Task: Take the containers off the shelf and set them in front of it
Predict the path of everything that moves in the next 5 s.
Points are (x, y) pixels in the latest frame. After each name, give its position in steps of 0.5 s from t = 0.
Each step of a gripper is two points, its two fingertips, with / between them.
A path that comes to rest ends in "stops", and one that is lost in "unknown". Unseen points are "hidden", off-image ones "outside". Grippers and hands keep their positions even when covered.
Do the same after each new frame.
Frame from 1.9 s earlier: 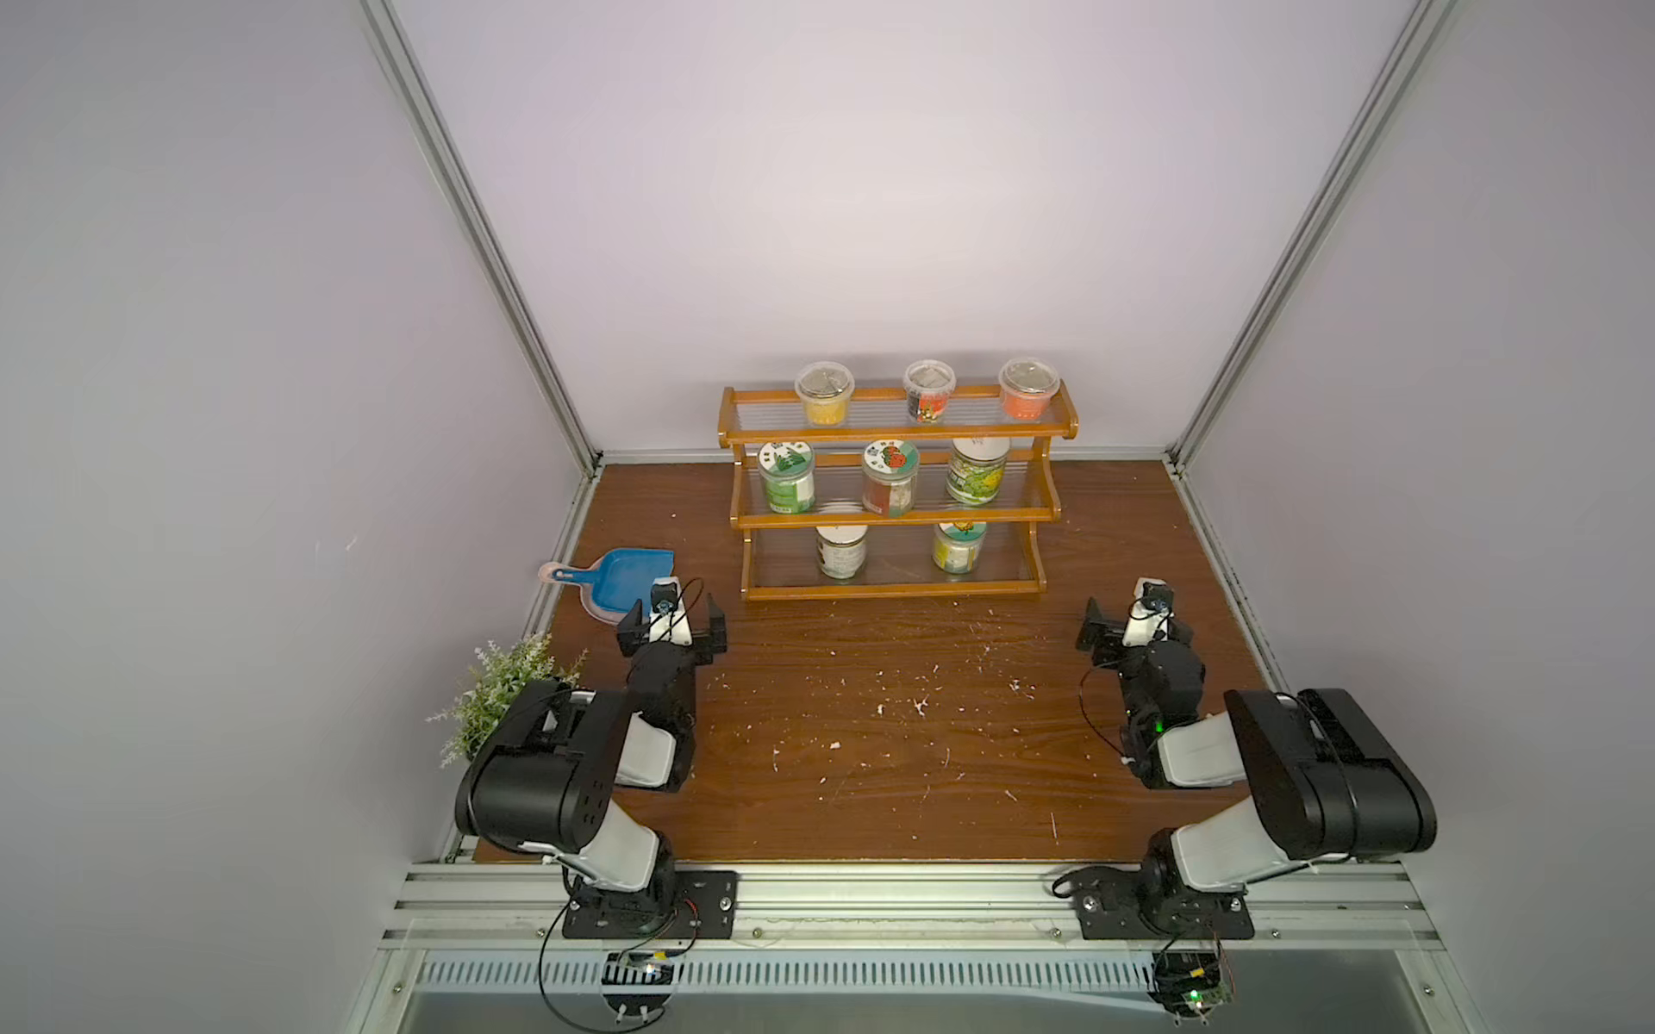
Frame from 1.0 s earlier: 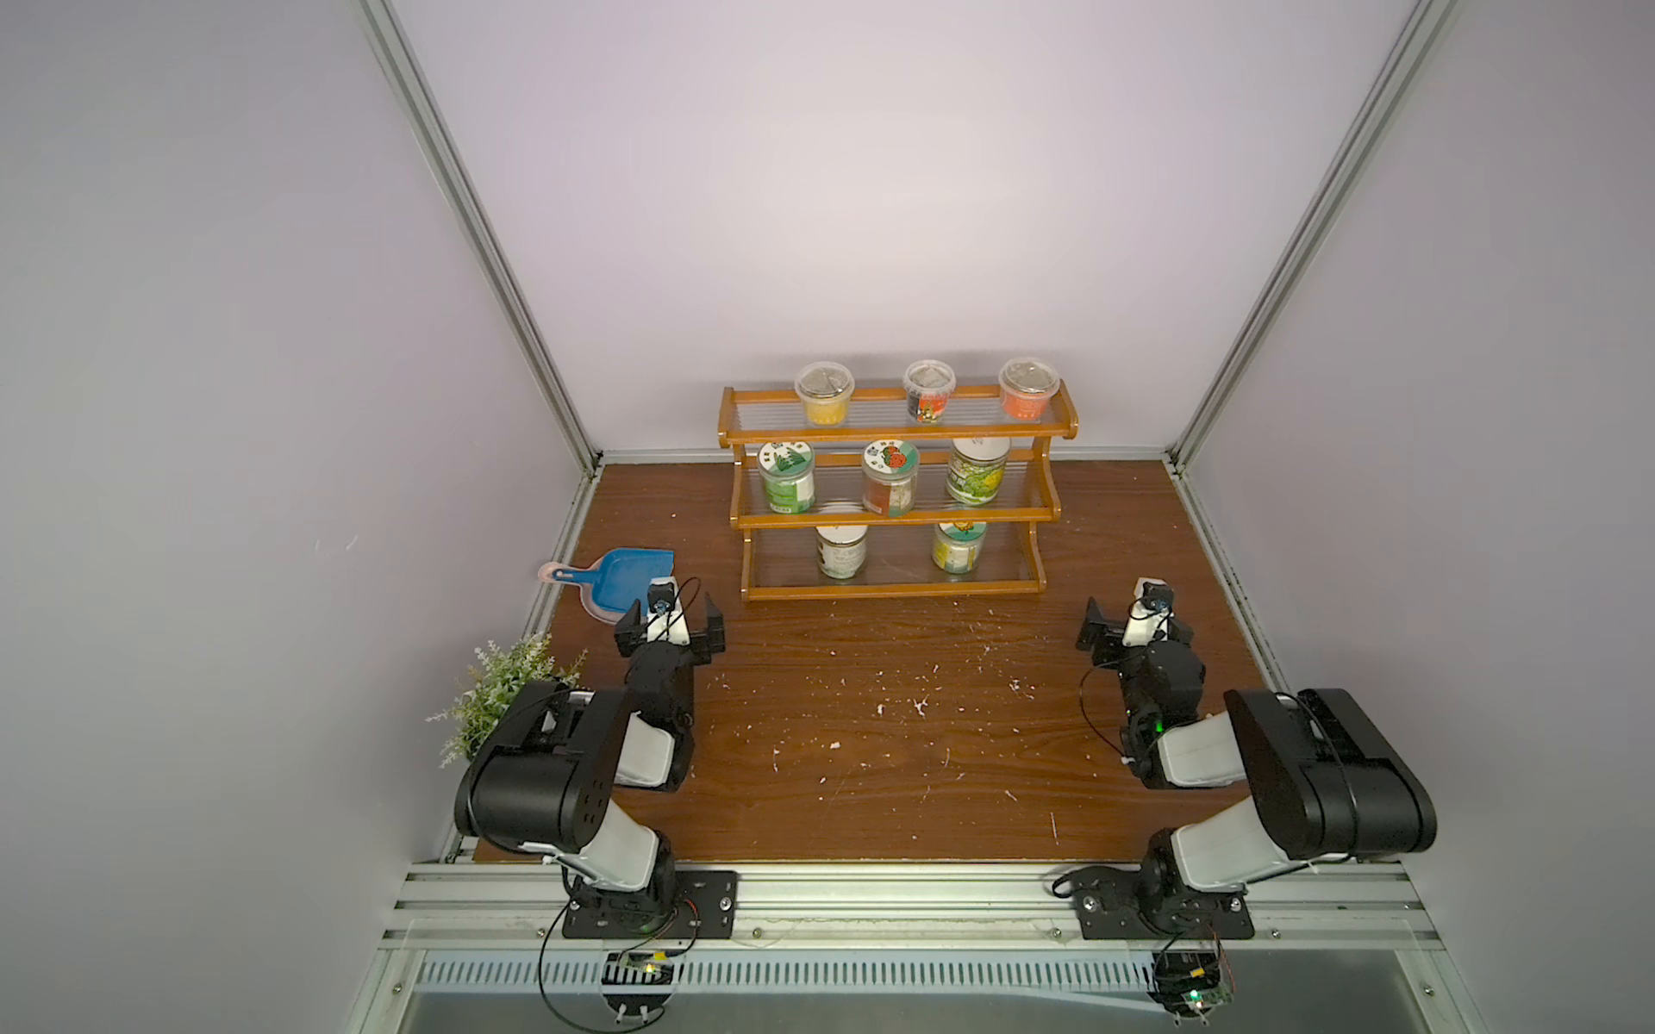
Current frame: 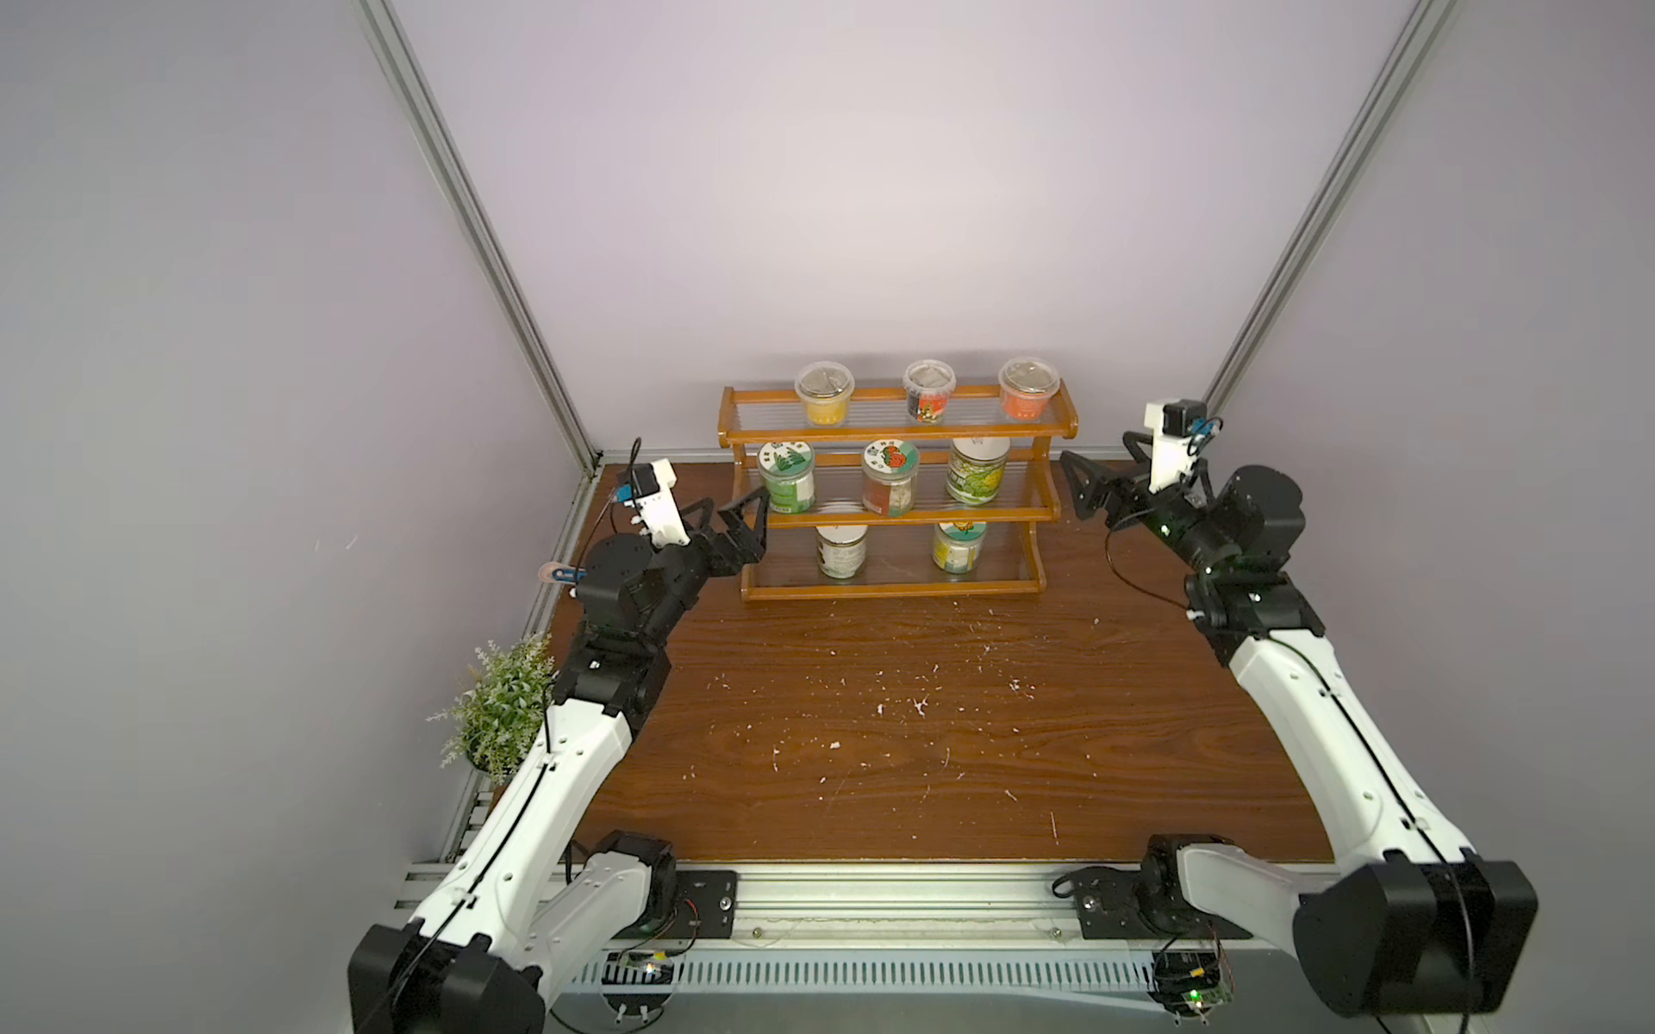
clear tub with red label: (1027, 388) (1027, 388) (1019, 388) (1024, 388) (1032, 385) (1034, 453) (1025, 513) (1009, 568) (993, 622) stops
robot's left gripper: (719, 500)/(768, 491) (783, 461)/(820, 449) (791, 458)/(829, 447) (794, 460)/(831, 449) (796, 461)/(834, 451) (796, 461)/(835, 451) (800, 486)/(838, 477) (801, 504)/(837, 496) stops
robot's right gripper: (1065, 452)/(1124, 434) (1033, 390)/(1084, 374) (997, 386)/(1050, 367) (997, 380)/(1045, 365) (1002, 378)/(1047, 363) (1012, 422)/(1060, 401) (980, 590)/(1020, 565) (978, 649)/(1019, 630) (968, 637)/(1010, 624) (959, 627)/(1003, 614) (955, 638)/(1007, 621)

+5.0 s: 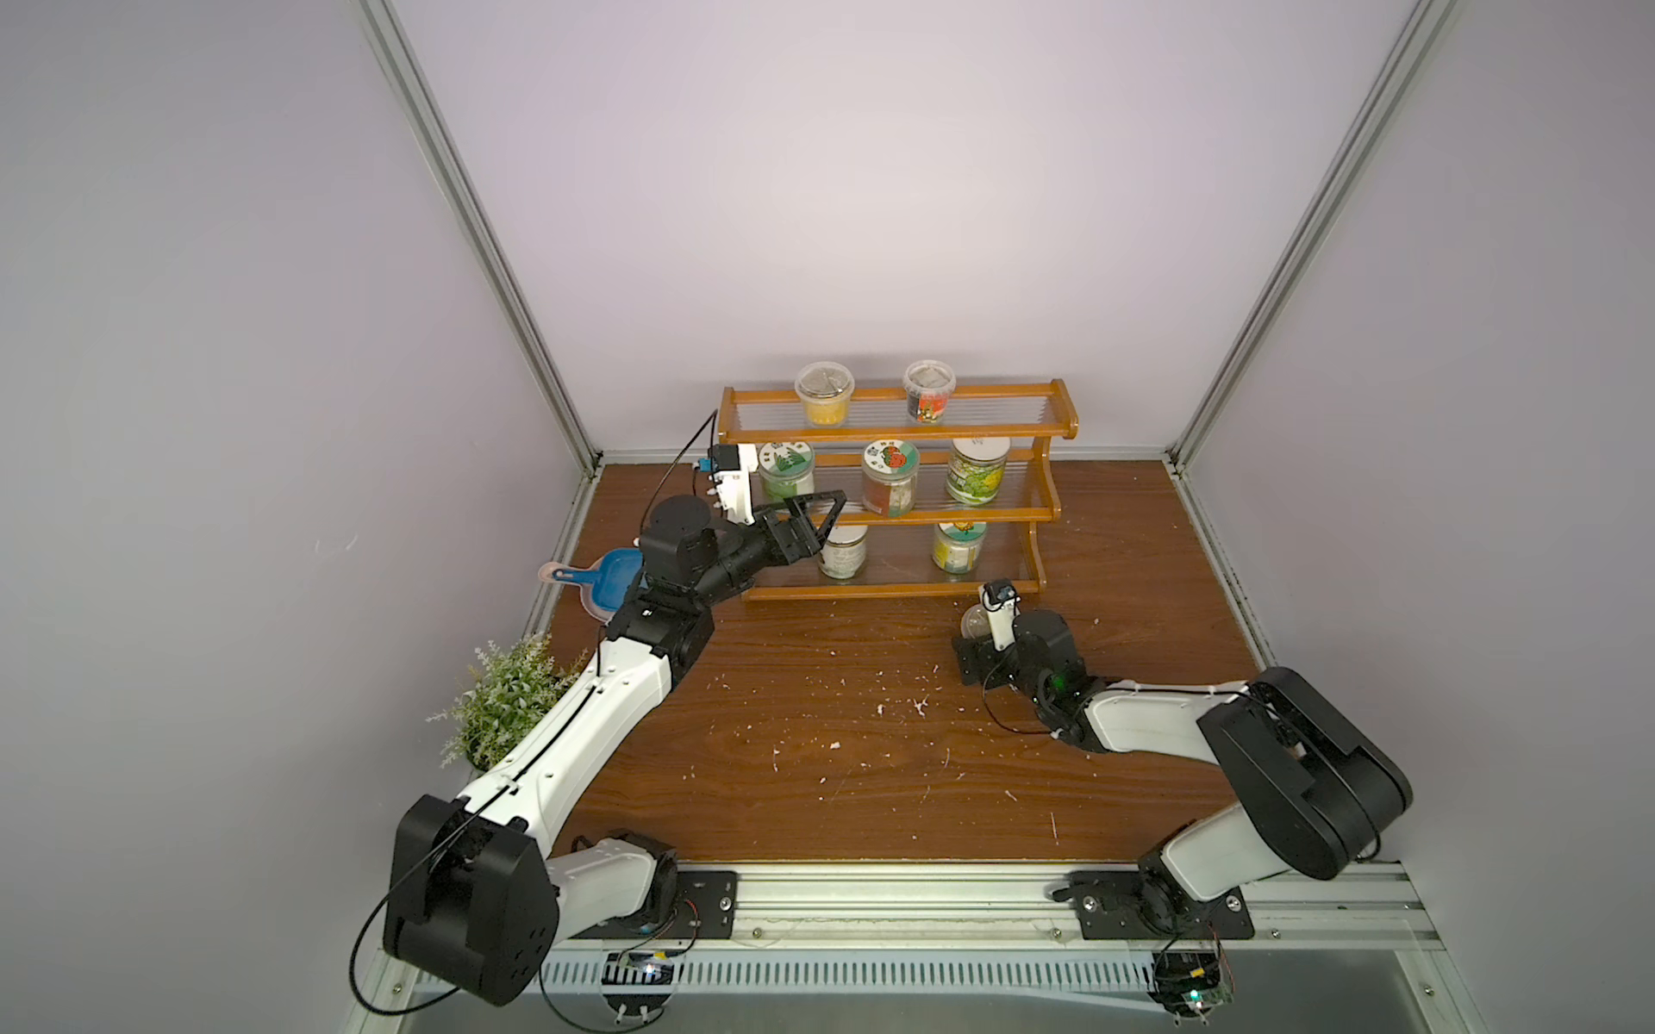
small clear tub with orange label: (928, 390) (928, 390) (928, 390) (928, 390) (928, 390) (930, 392) (932, 396) (935, 399) (946, 439) (937, 585) (919, 643)
robot's right gripper: (954, 638)/(1007, 621) (976, 640)/(1031, 623) (962, 490)/(1025, 462) (933, 436)/(989, 409) (917, 407)/(970, 380) (906, 407)/(950, 384) (905, 392)/(940, 374) (907, 396)/(937, 380) (926, 439)/(958, 417) (917, 604)/(944, 575) (902, 663)/(932, 637)

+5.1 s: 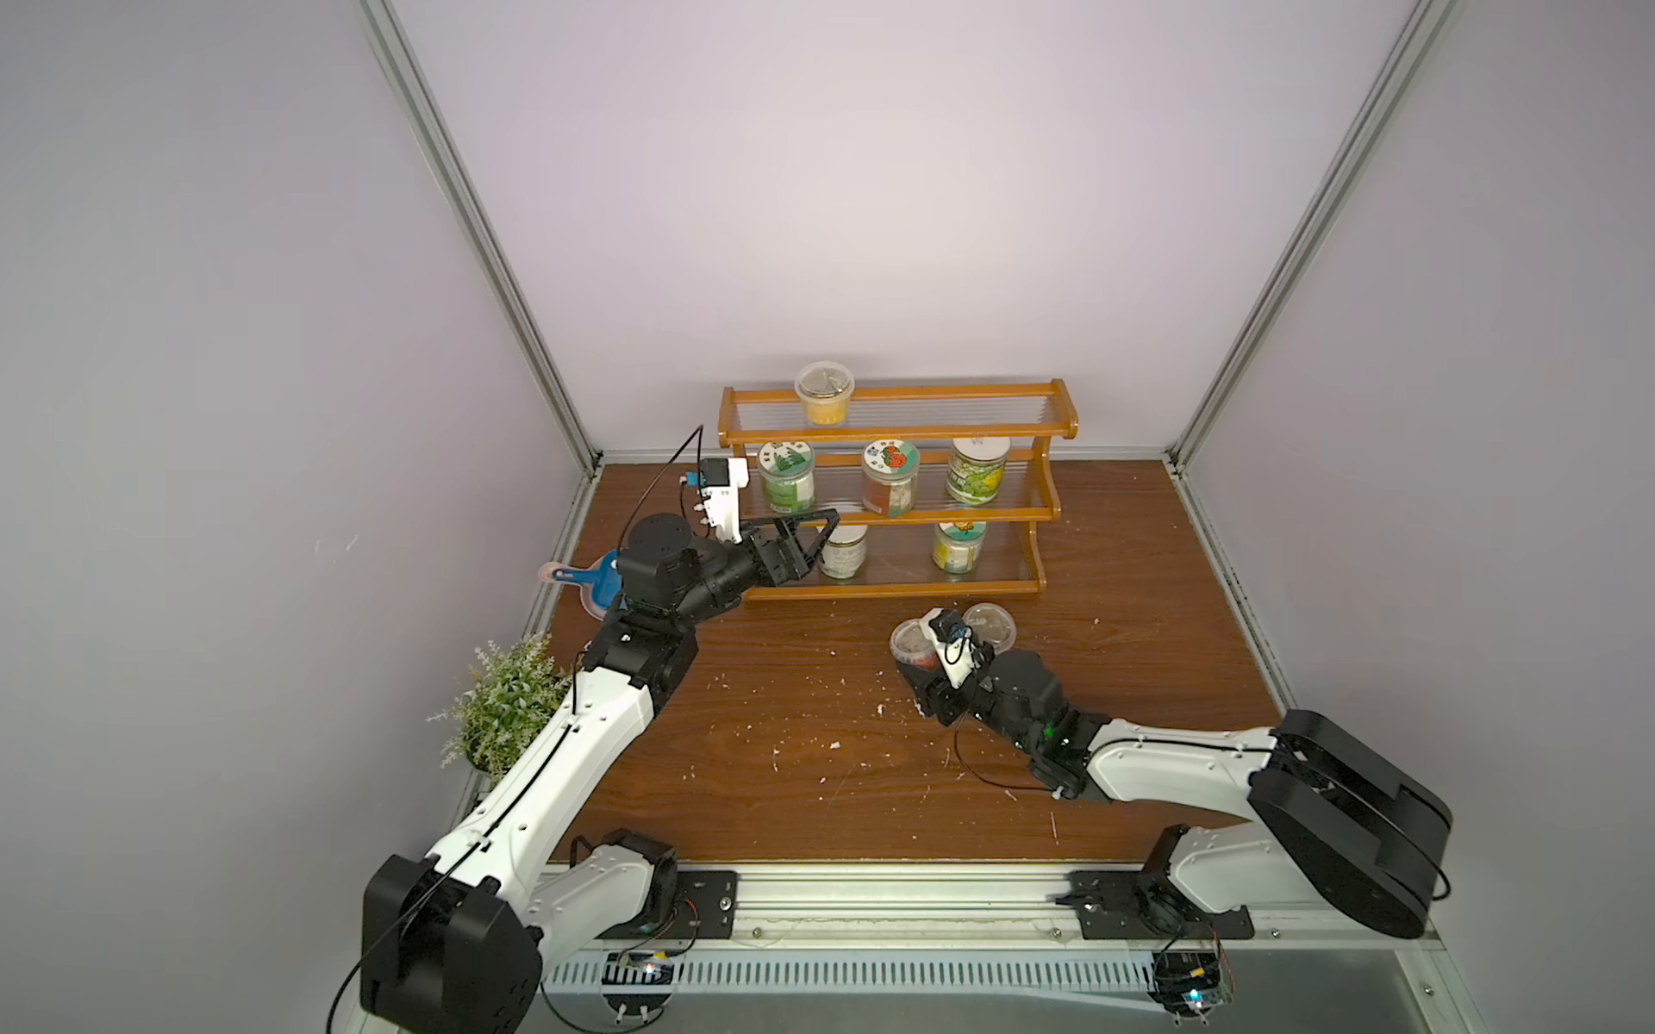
robot's left gripper: (800, 519)/(834, 515) (799, 523)/(834, 519) (799, 523)/(834, 520) (800, 522)/(835, 519) (796, 490)/(836, 488) (778, 431)/(837, 439) (784, 400)/(846, 414) (795, 390)/(853, 402) (801, 387)/(848, 398) stops
robot's right gripper: (899, 663)/(928, 637) (889, 657)/(920, 634) (885, 659)/(924, 631) (893, 662)/(942, 629) (910, 613)/(959, 572) (935, 534)/(979, 487) (934, 521)/(975, 475) (941, 516)/(983, 471) stops

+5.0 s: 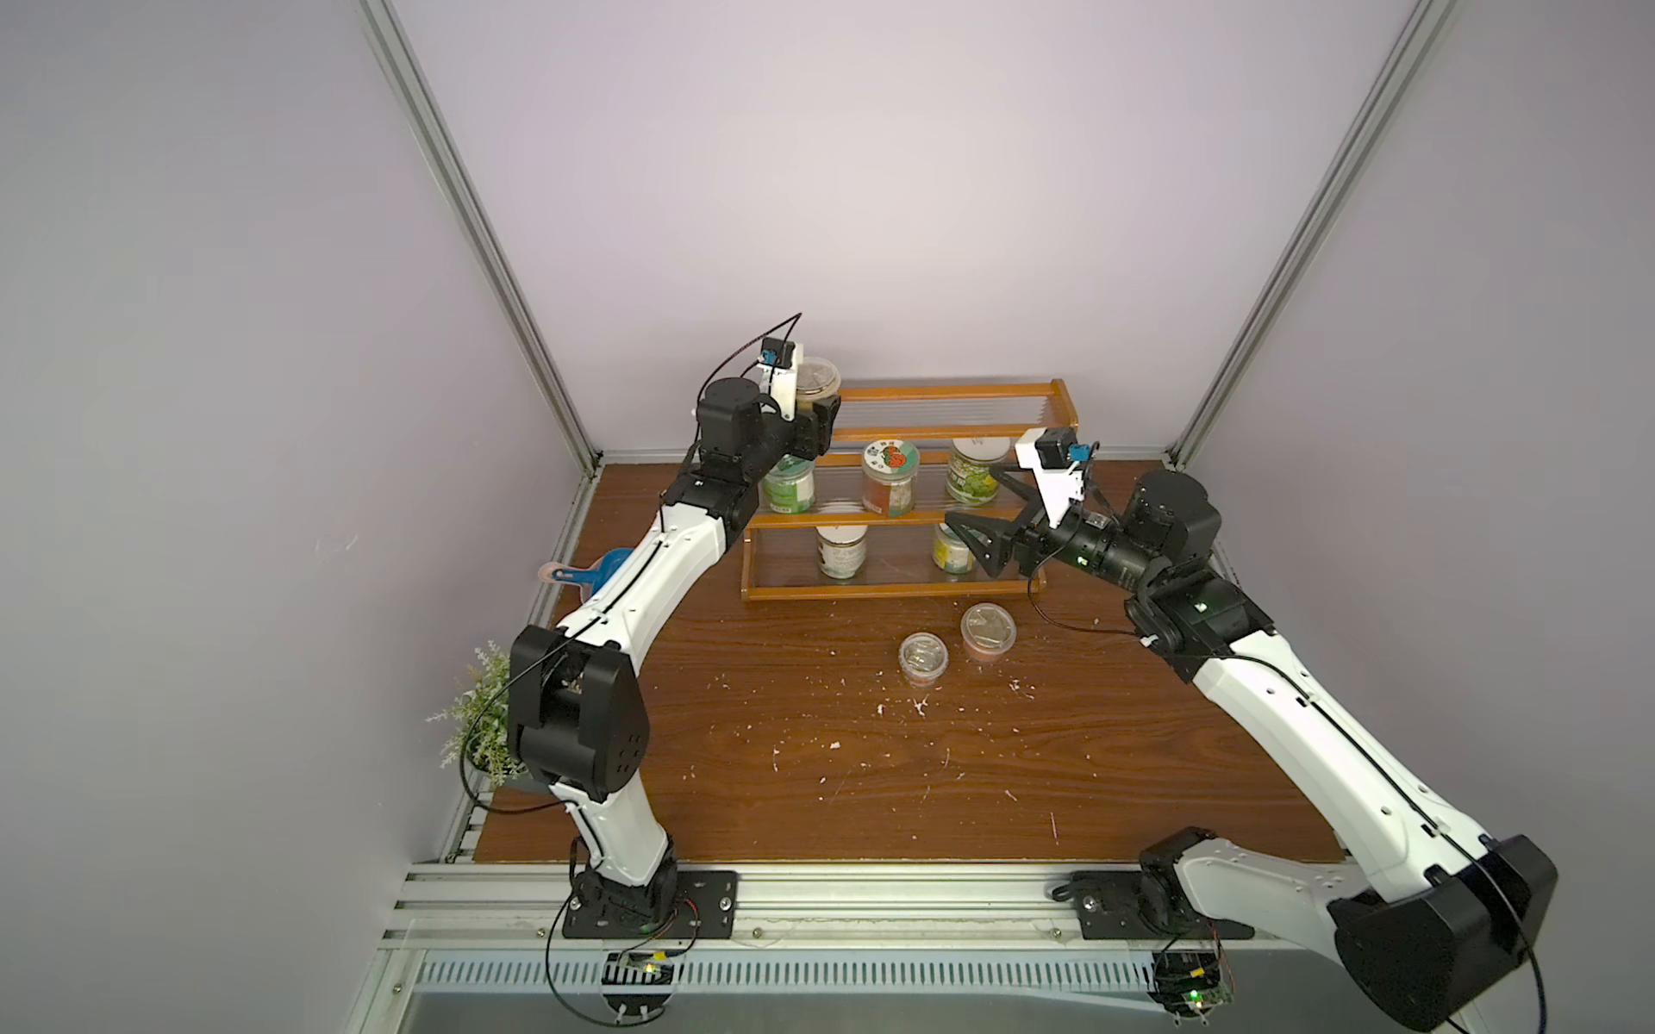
clear tub with yellow label: (815, 390) (800, 471) (819, 623) (844, 656) (860, 648) stops
robot's left gripper: (797, 386)/(837, 396) (788, 468)/(830, 480) (809, 622)/(846, 636) (831, 655)/(866, 670) (849, 642)/(884, 659) (843, 637)/(888, 660) (831, 649)/(878, 675) (809, 636)/(861, 658) (760, 551)/(823, 559) (757, 493)/(818, 496) (760, 480)/(819, 482)

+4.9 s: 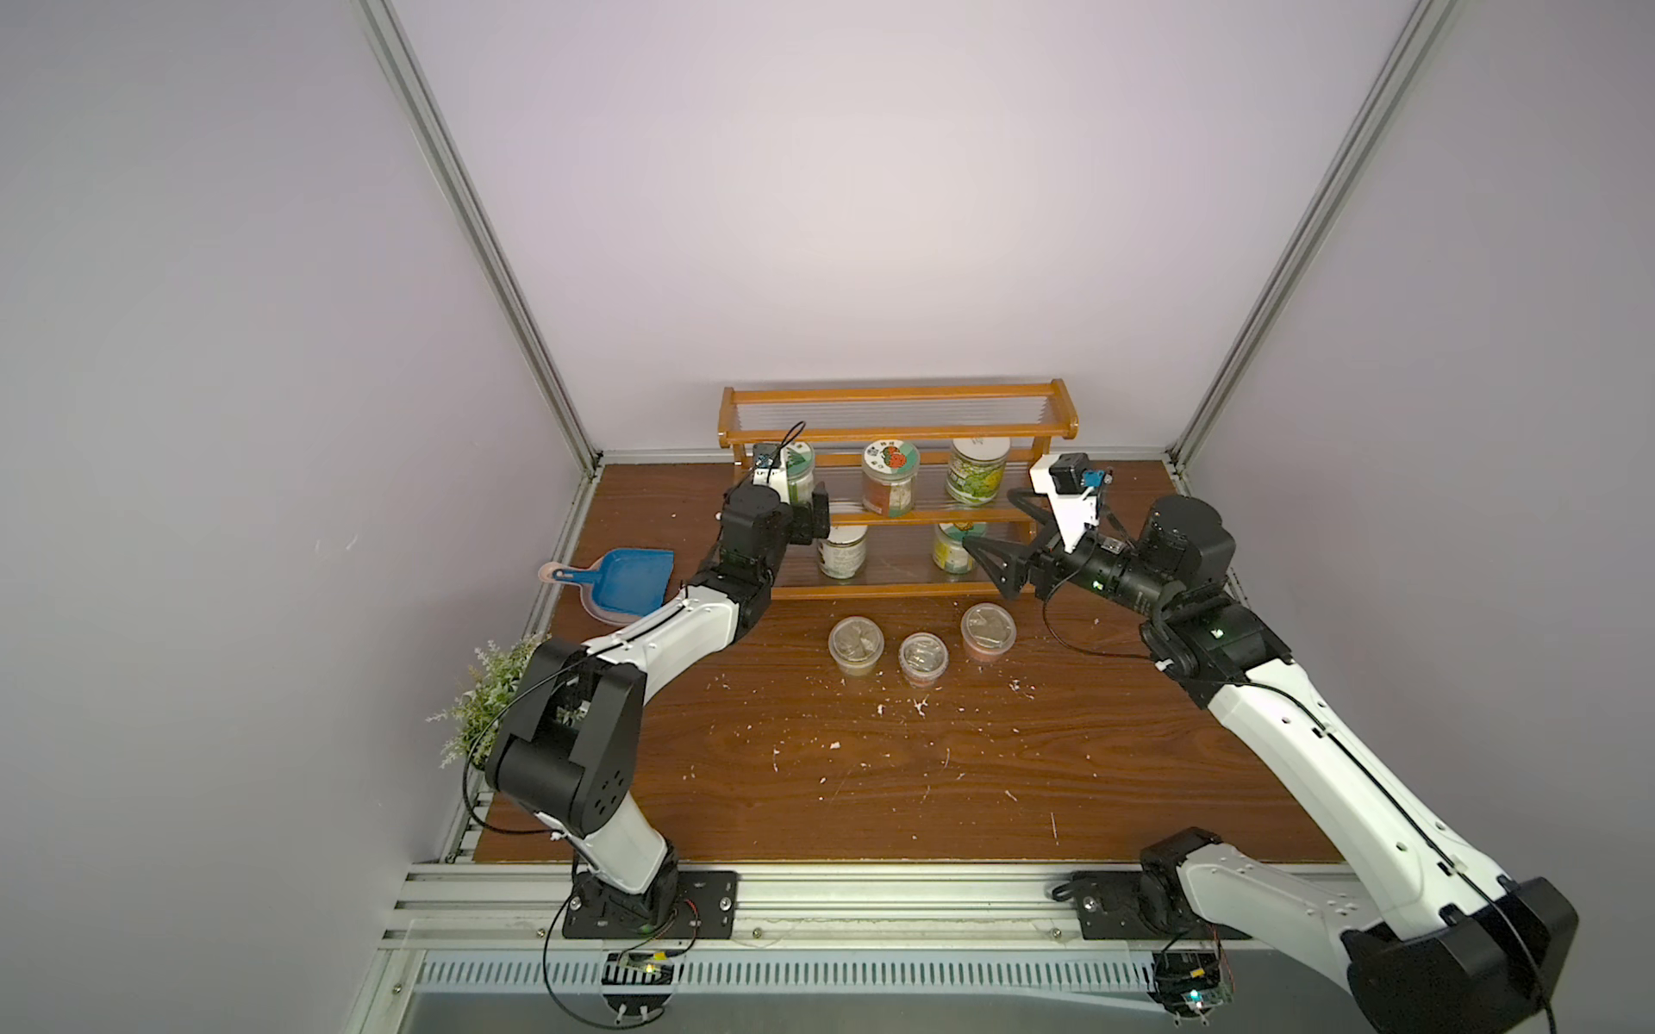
jar with green leaf lid: (786, 476) (786, 476) (788, 476) (781, 481) (778, 504) (812, 623) (829, 696) (854, 698) stops
robot's left gripper: (761, 480)/(821, 482) (762, 472)/(818, 474) (767, 463)/(816, 466) (760, 472)/(810, 476) (757, 497)/(811, 504) (794, 613)/(846, 630) (811, 688)/(858, 705) (838, 685)/(884, 704) (838, 682)/(892, 709) (843, 661)/(898, 689) (831, 598)/(891, 625)

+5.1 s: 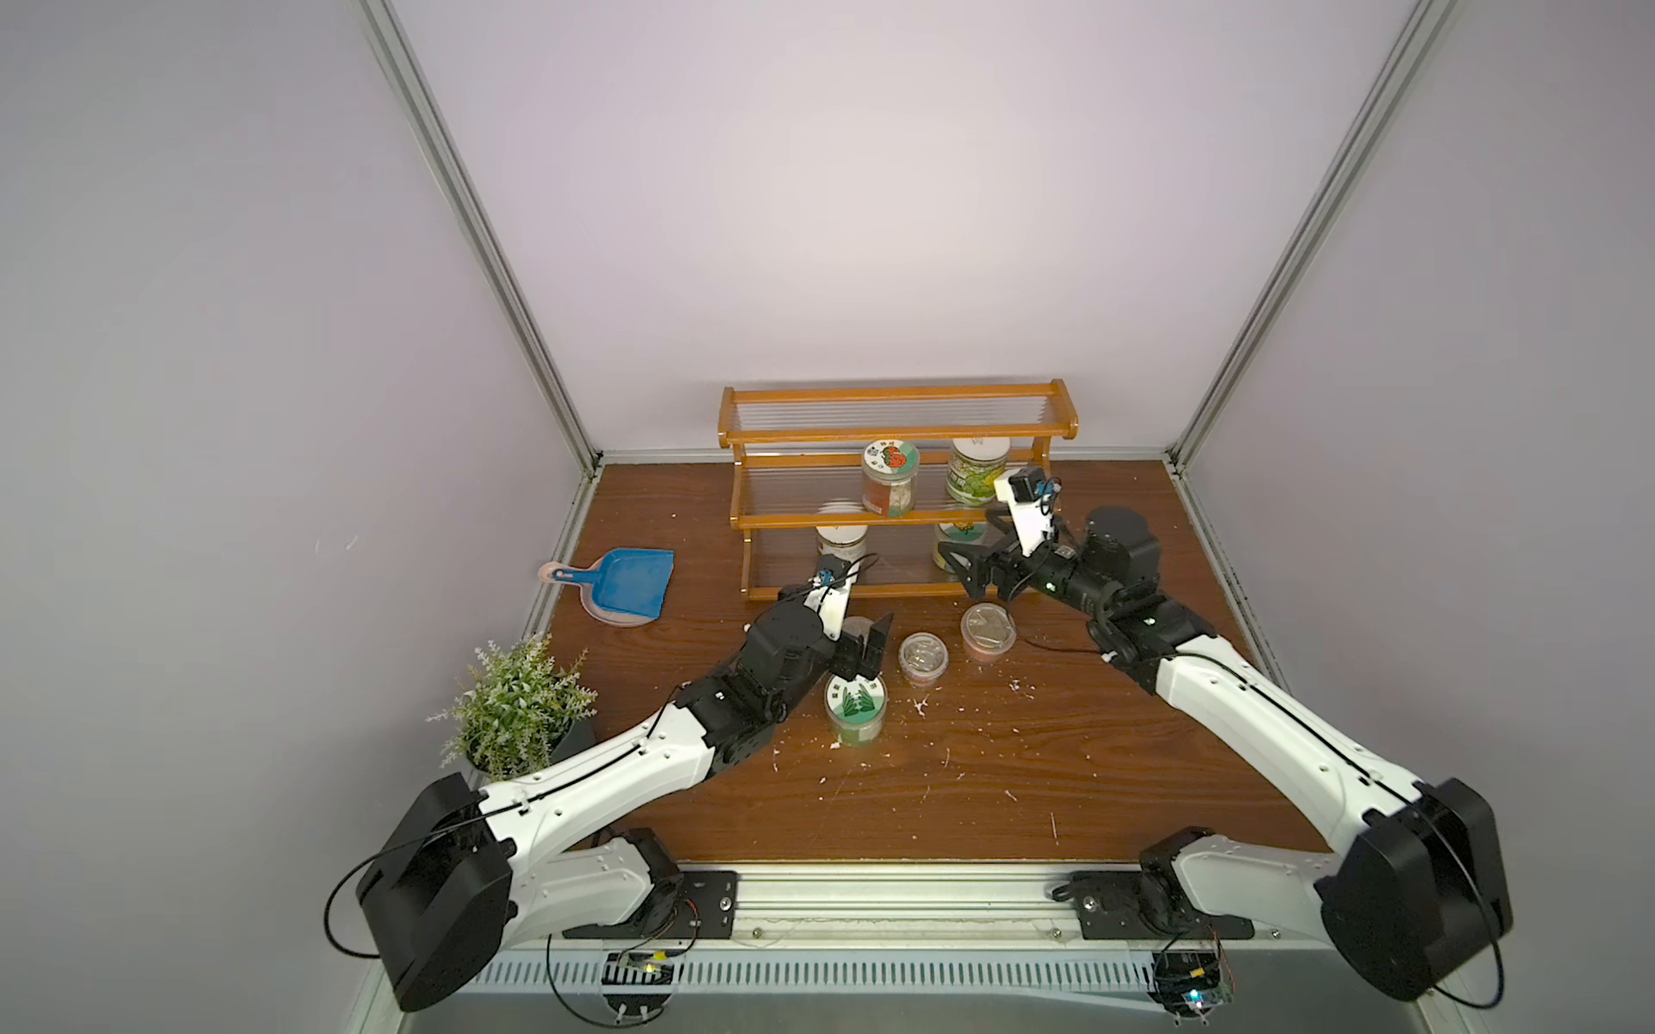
jar with red tomato lid: (890, 473) (890, 473) (890, 473) (890, 473) (890, 473) (890, 475) (904, 488) (928, 565) (948, 682) (945, 710) (936, 706)
robot's left gripper: (832, 587)/(892, 613) (806, 556)/(866, 576) (799, 551)/(859, 571) (798, 554)/(857, 574) stops
robot's right gripper: (939, 545)/(983, 514) (894, 523)/(943, 502) (875, 498)/(923, 479) (868, 482)/(919, 465) (862, 479)/(912, 463) (864, 478)/(908, 462) (878, 496)/(923, 475) (900, 583)/(944, 546) (928, 708)/(966, 666) (923, 735)/(960, 696) (919, 725)/(958, 688)

